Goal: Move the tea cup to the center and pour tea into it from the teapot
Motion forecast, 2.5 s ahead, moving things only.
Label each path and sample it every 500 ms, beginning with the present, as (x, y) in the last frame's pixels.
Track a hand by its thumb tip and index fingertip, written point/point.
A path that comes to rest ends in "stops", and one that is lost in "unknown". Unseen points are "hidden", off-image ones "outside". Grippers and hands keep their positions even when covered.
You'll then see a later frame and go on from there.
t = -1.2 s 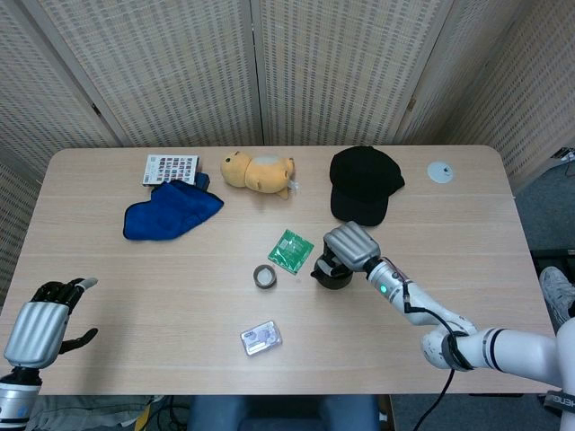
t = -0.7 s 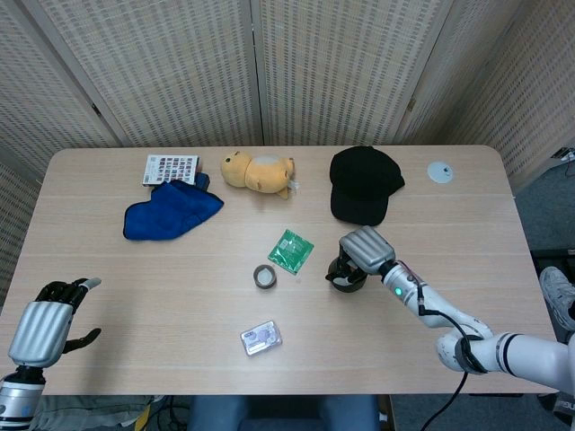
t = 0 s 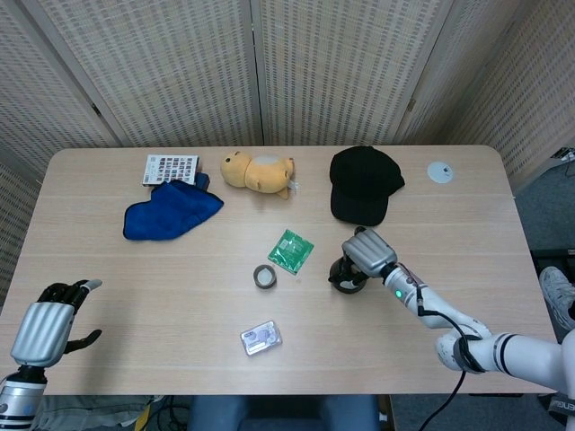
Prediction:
right robot hand: (342, 284)/(344, 266) (344, 286)/(342, 268) (345, 286)/(342, 268) (344, 284)/(333, 248) (371, 268)/(353, 225) (417, 279)/(407, 227)

